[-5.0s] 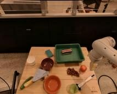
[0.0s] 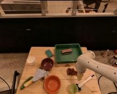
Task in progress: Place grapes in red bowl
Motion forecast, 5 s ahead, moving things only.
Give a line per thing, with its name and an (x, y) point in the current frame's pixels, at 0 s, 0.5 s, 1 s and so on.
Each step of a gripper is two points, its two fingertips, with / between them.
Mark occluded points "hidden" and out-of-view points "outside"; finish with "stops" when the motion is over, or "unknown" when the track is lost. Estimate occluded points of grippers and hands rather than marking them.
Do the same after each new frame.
robot's right gripper: (79, 79)/(74, 66) (79, 80)/(74, 67) (78, 81)/(74, 68) (78, 81)/(74, 69) (78, 81)/(75, 68) (76, 79)/(74, 67) (75, 78)/(74, 67) (74, 75)/(74, 70) (75, 73)/(74, 72) (75, 73)/(75, 72) (75, 77)/(74, 69)

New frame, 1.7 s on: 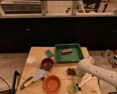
bunch of purple grapes: (73, 72) (73, 72) (73, 72) (73, 73) (72, 74) (72, 73) (72, 73) (72, 74) stops
robot's right gripper: (78, 82)/(74, 69) (78, 80)/(75, 67) (76, 79)/(74, 67) (75, 76)/(74, 68) (74, 73)/(74, 72) (75, 73)/(75, 72) (75, 75)/(74, 71) (75, 78)/(74, 67) (76, 79)/(75, 67) (78, 79)/(76, 67) (75, 79)/(72, 67)

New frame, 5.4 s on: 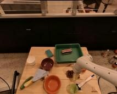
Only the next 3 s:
bunch of purple grapes: (73, 75) (73, 75) (73, 75) (74, 75) (75, 74) (75, 74) (76, 74)
robot's right gripper: (74, 79)/(71, 67) (73, 77)/(71, 68) (73, 73)/(73, 72) (74, 73)/(73, 72) (74, 73)/(74, 72) (76, 73)/(75, 72) (76, 73)/(76, 72)

